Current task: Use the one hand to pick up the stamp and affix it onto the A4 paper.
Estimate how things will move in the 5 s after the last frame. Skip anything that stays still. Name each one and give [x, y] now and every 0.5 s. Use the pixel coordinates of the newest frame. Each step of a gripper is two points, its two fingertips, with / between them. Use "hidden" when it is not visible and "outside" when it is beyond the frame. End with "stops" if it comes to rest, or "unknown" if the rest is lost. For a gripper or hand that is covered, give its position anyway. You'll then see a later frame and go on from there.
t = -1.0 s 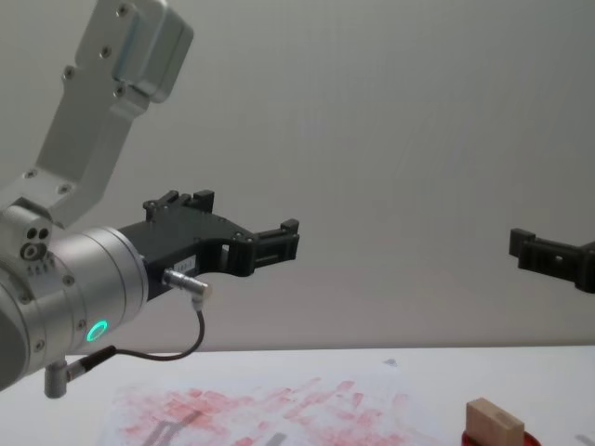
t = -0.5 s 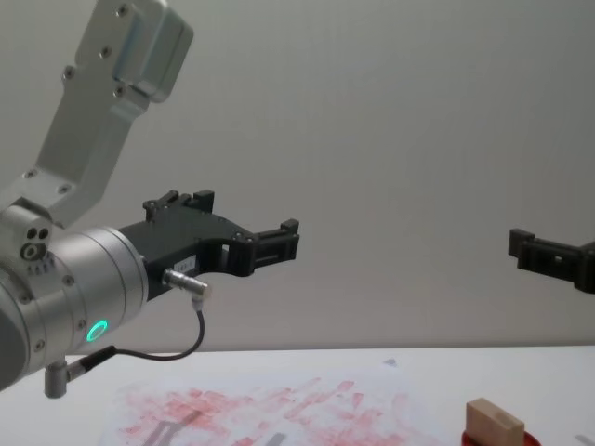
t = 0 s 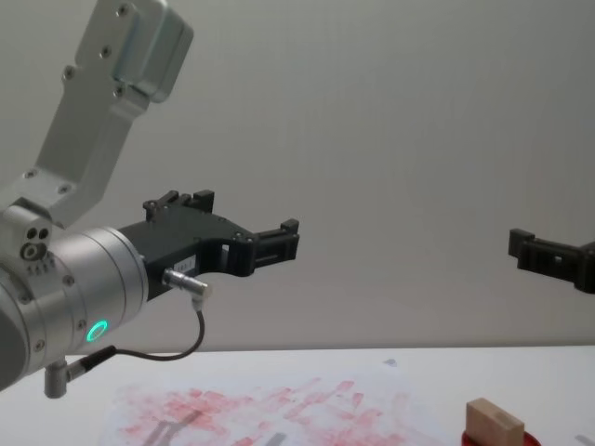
wooden block stamp: [495, 427] [495, 427] [495, 427] [495, 427] [495, 427] [494, 427] [490, 428] [487, 430] [459, 395] [425, 350] [363, 334]
robot's right gripper: [516, 232]/outside [527, 241]/outside [564, 305]/outside [537, 350]/outside [487, 389]/[560, 364] [459, 412]/[528, 385] [453, 412]/[503, 392] [467, 407]/[485, 400] [465, 400]/[481, 393] [416, 322]/[432, 315] [348, 305]/[363, 299]

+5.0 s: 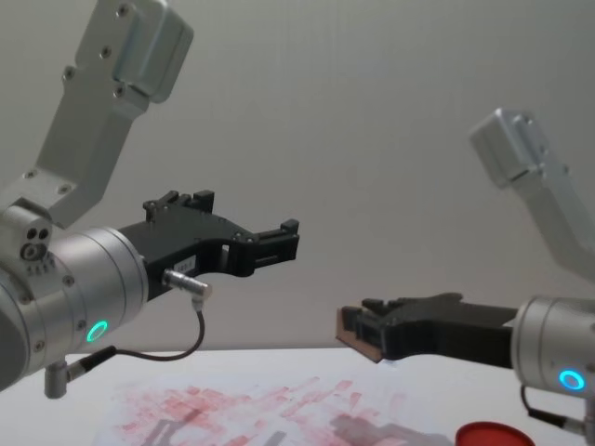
wooden block stamp: [363, 334] [351, 387] [346, 424] [343, 418] [349, 382] [400, 313] [477, 328] [498, 356] [503, 390] [504, 415] [506, 423]
robot's right gripper: [348, 305]/[363, 299] [334, 360]/[349, 354] [330, 398]/[344, 391] [327, 407]/[341, 400] [327, 351]/[341, 345] [390, 275]/[406, 270] [474, 299]/[490, 294] [494, 324]/[510, 319] [483, 363]/[499, 358] [488, 392]/[503, 387] [485, 391]/[501, 385]

